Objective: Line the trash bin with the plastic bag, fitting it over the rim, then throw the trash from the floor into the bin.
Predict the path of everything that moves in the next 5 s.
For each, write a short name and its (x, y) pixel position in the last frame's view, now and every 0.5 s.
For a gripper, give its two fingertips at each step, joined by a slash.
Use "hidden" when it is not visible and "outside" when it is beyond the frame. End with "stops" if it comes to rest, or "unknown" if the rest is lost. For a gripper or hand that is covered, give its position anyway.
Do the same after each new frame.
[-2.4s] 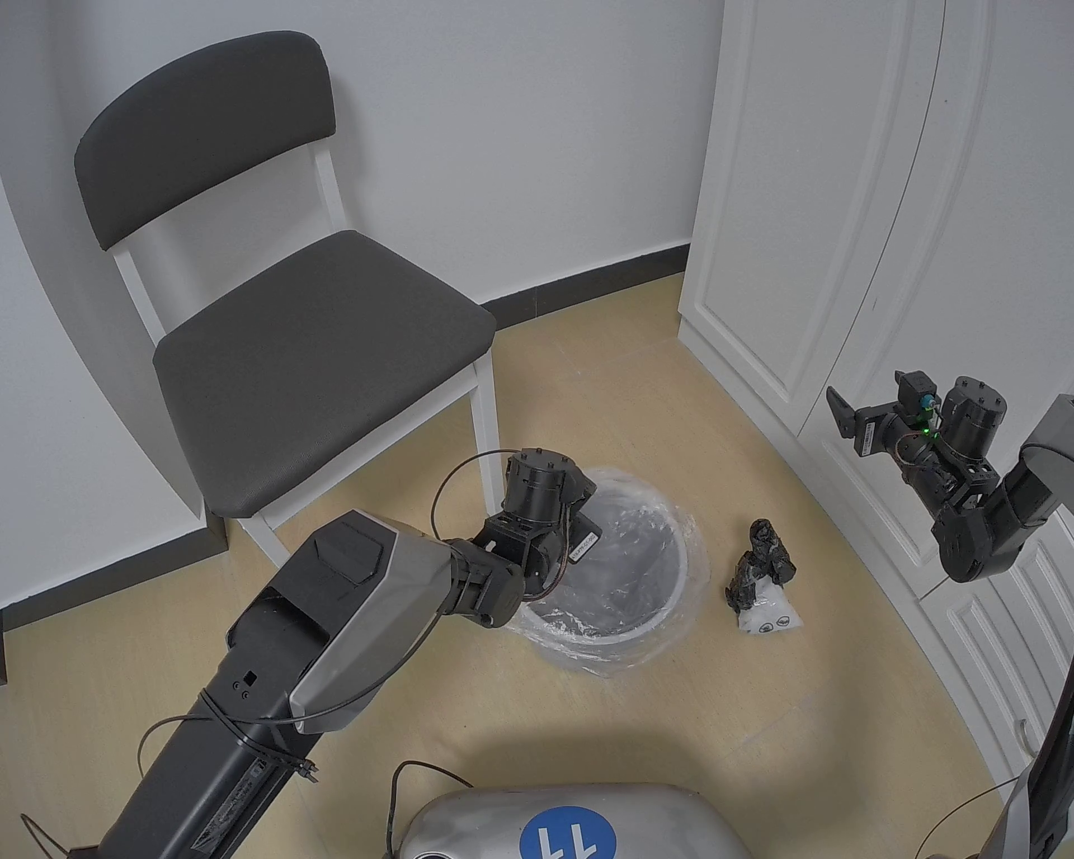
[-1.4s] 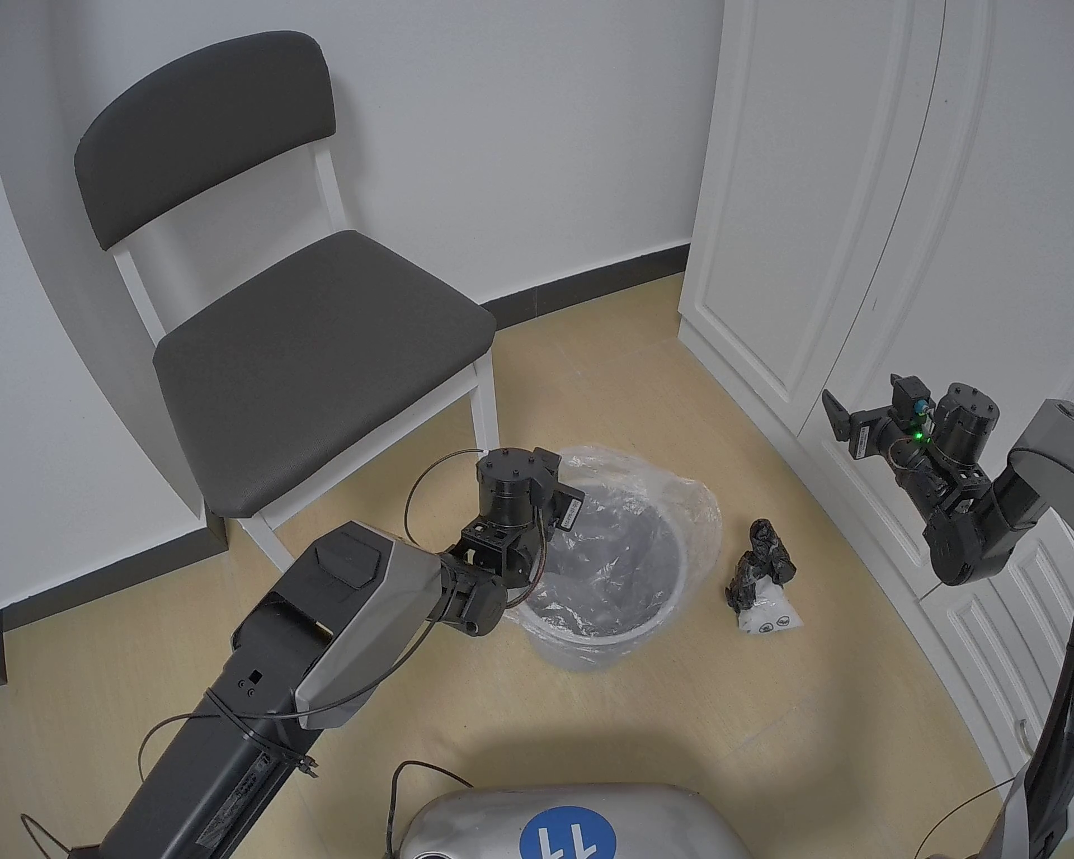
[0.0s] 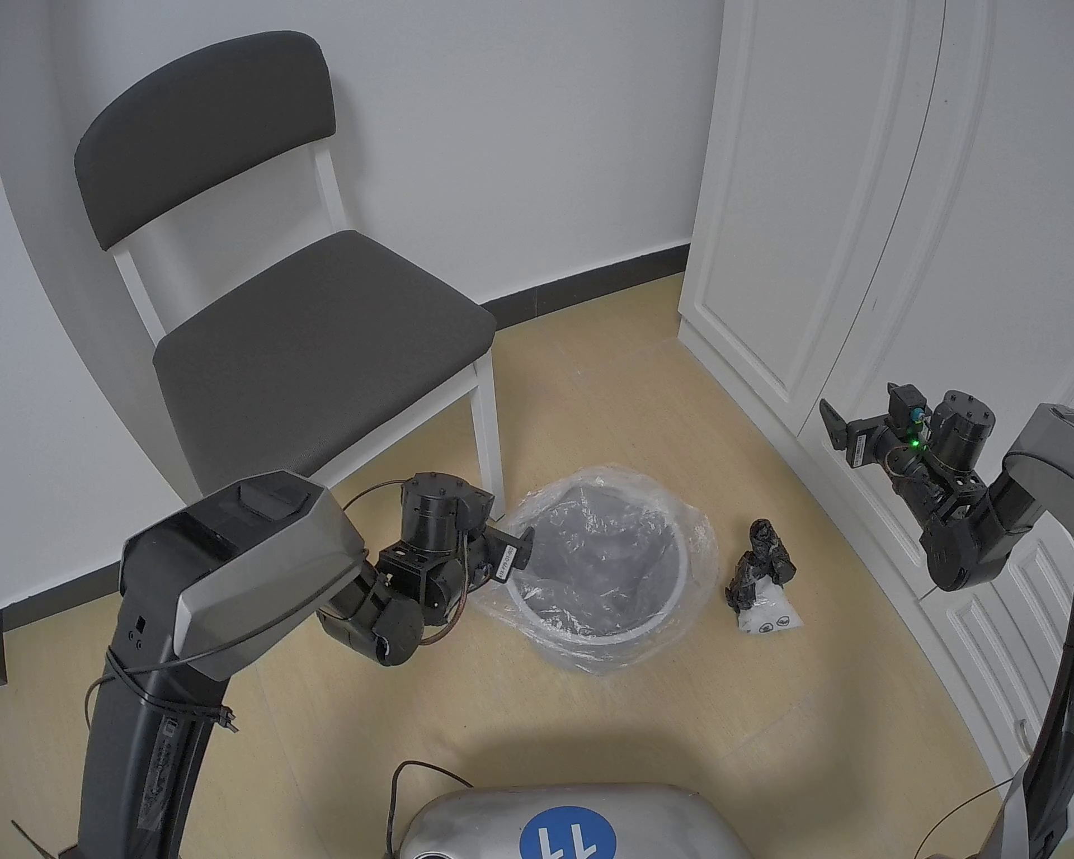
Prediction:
round gray trash bin: (594, 570) (594, 570) (594, 570) (594, 570) (614, 581) (614, 581) (614, 581) (614, 581) (609, 584) (591, 604) (595, 621)
clear plastic bag: (597, 567) (596, 567) (598, 566) (601, 564) (618, 574) (614, 574) (613, 574) (612, 574) (606, 582) (589, 604) (592, 622)
robot's left gripper: (457, 500)/(528, 531) (430, 494)/(500, 518) (424, 479)/(492, 497) (433, 502)/(498, 512) (449, 521)/(515, 533) (419, 540)/(488, 549) (390, 541)/(467, 548) (372, 537)/(454, 541) (351, 527)/(437, 531) (356, 534)/(443, 541) (366, 539)/(455, 547)
robot's right gripper: (825, 403)/(888, 387) (824, 406)/(887, 390) (825, 405)/(888, 390) (823, 407)/(886, 392) (821, 412)/(883, 396) (807, 429)/(867, 415) (745, 428)/(806, 433) (691, 439)/(752, 442) (671, 500)/(731, 498) (660, 556)/(722, 547) (683, 607)/(746, 584)

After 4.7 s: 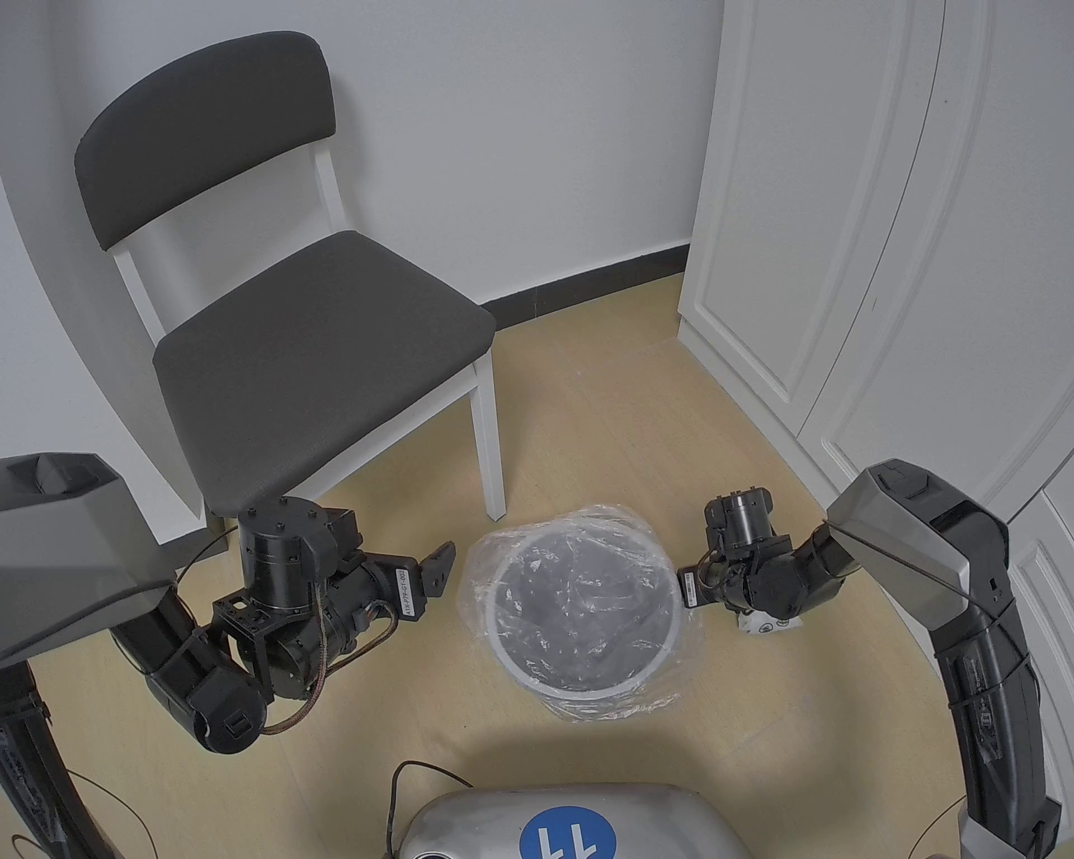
round gray trash bin: (584, 612) (602, 627) stops
clear plastic bag: (582, 612) (599, 629) (613, 627) (613, 627) (613, 627) (613, 627) (613, 625) (616, 612) (613, 616) (613, 626) (611, 626)
robot's right gripper: (667, 582)/(729, 567) (700, 609)/(762, 585) (740, 570)/(801, 546) (667, 559)/(732, 519) (635, 576)/(692, 525) (624, 604)/(676, 546) (646, 601)/(693, 543) (676, 553)/(725, 494) (664, 571)/(718, 515) (667, 568)/(725, 523) (691, 579)/(748, 536)

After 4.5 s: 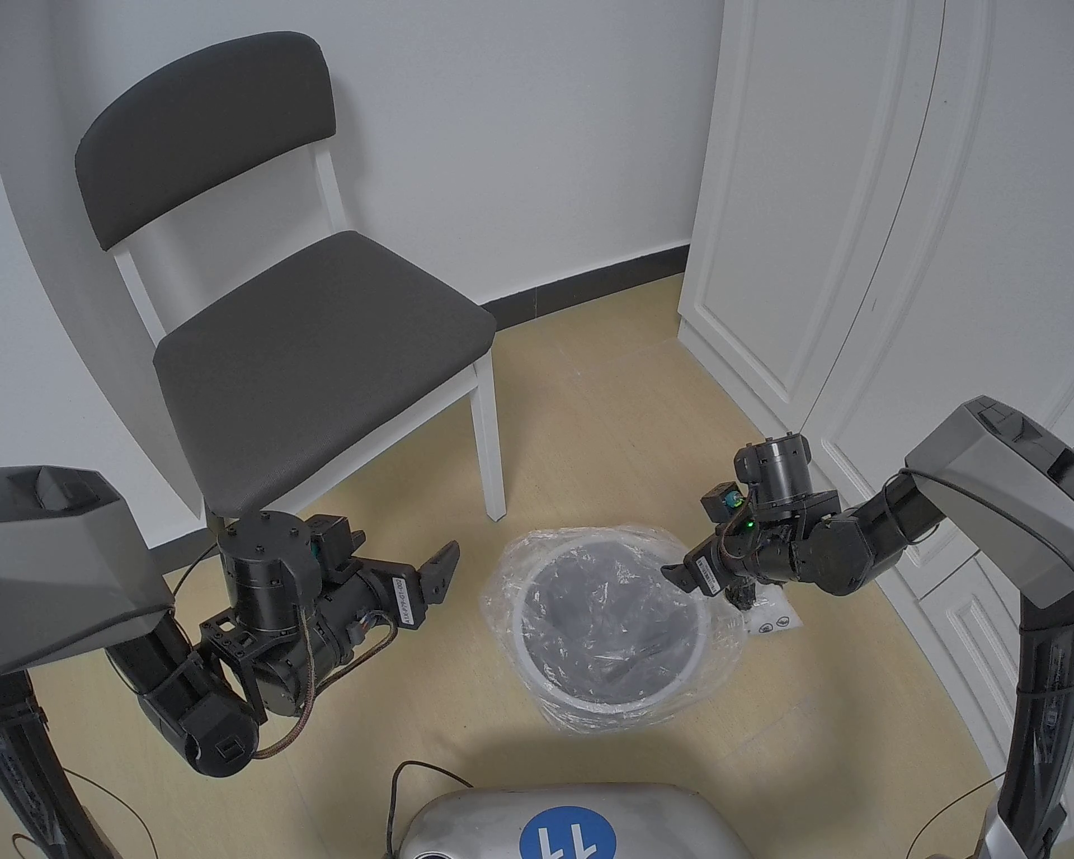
robot's left gripper: (363, 537)/(452, 547) (363, 538)/(452, 548) (362, 537)/(452, 547) (361, 536)/(450, 545) (366, 539)/(454, 548) (365, 539)/(453, 548) (365, 540)/(453, 550) (365, 539)/(453, 549) (364, 538)/(452, 547) (364, 538)/(452, 547) (388, 551)/(477, 565)
robot's right gripper: (667, 568)/(725, 523) (691, 579)/(748, 536) (701, 577)/(757, 537) (700, 569)/(756, 533) (696, 575)/(752, 543) (688, 548)/(747, 509) (655, 577)/(711, 530) (671, 554)/(727, 510) (681, 535)/(739, 493) (666, 507)/(727, 476) (647, 520)/(710, 492)

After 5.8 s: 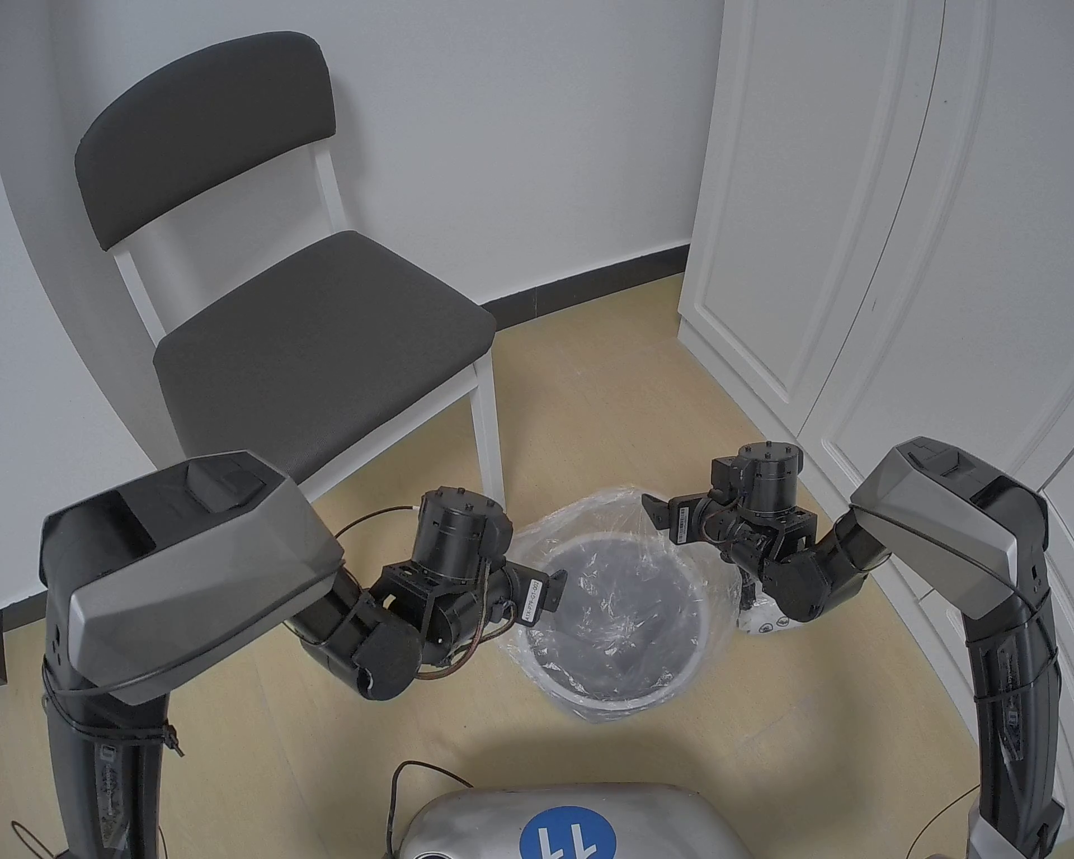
clear plastic bag: (614, 601) (613, 598) (611, 600) (611, 603) (611, 604) (619, 604) (619, 610) (616, 614) (618, 614) (616, 618) (612, 623)
robot's left gripper: (479, 548)/(560, 574) (444, 535)/(519, 554) (427, 525)/(499, 544) (415, 527)/(484, 546) (413, 535)/(482, 554) (407, 539)/(477, 559) (407, 535)/(478, 554) (433, 548)/(506, 571) (429, 544)/(501, 565) (423, 545)/(493, 566) (425, 554)/(493, 575)
robot's right gripper: (647, 496)/(714, 486) (643, 480)/(708, 477) (638, 486)/(701, 485) (641, 491)/(701, 489) (645, 489)/(704, 487) (675, 502)/(736, 508) (665, 503)/(726, 510) (642, 509)/(704, 514) (672, 520)/(735, 521) (676, 524)/(737, 525) (662, 540)/(721, 540)

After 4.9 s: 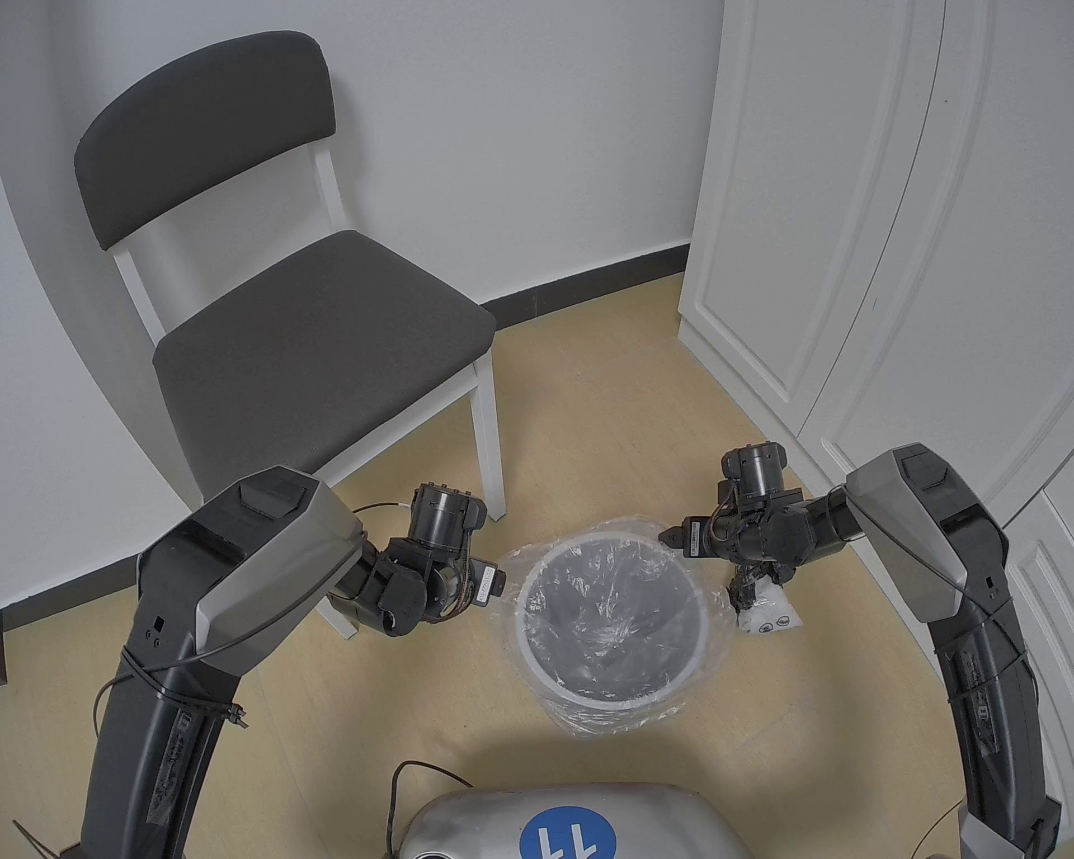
robot's left gripper: (427, 552)/(495, 573) (419, 559)/(488, 580) (429, 554)/(504, 578) (470, 579)/(545, 615) (488, 576)/(556, 615) (463, 588)/(526, 631) (458, 596)/(532, 630) (452, 591)/(540, 618) (420, 573)/(521, 594) (310, 529)/(413, 531) (258, 516)/(360, 515)
robot's right gripper: (664, 537)/(722, 537) (673, 541)/(732, 542) (695, 518)/(756, 531) (737, 502)/(797, 513) (771, 482)/(831, 494) (781, 479)/(840, 490) (783, 478)/(842, 488) (795, 502)/(850, 513) (800, 548)/(853, 563) (792, 534)/(844, 540) (775, 560)/(827, 564)

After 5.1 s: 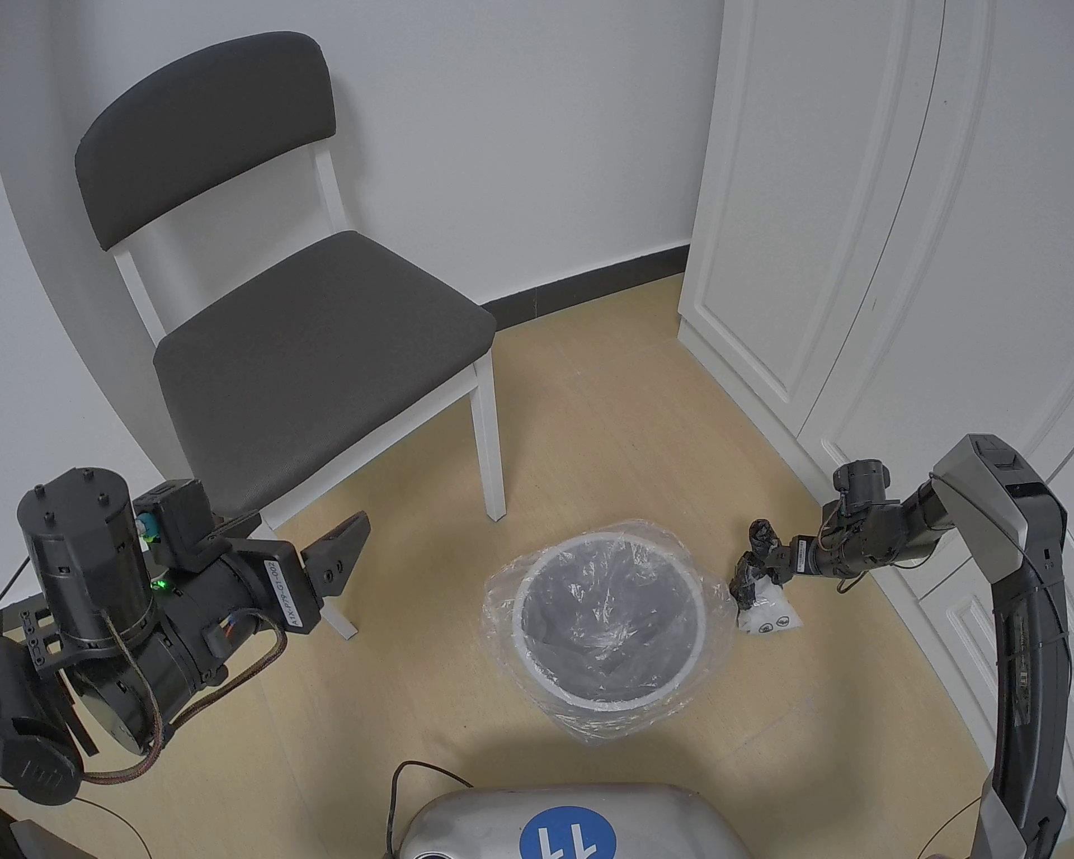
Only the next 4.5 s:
crumpled black and white trash: (764, 581) (764, 581) (764, 581) (764, 582) (761, 580) (765, 577) (782, 502) (698, 500) (636, 535) (599, 587)
robot's left gripper: (259, 519)/(362, 519) (255, 513)/(357, 511) (245, 500)/(347, 495) (222, 475)/(323, 464) (218, 471)/(319, 461) (217, 474)/(320, 474) (195, 463)/(301, 468) (187, 456)/(292, 461) (187, 461)/(293, 470) (188, 462)/(294, 472)
robot's right gripper: (769, 562)/(822, 567) (760, 557)/(810, 563) (741, 542)/(793, 552) (736, 556)/(787, 566) (759, 561)/(765, 563) (766, 557)/(769, 558) (788, 482)/(791, 483) (725, 447)/(730, 447) (646, 532)/(651, 531) (605, 571)/(609, 570)

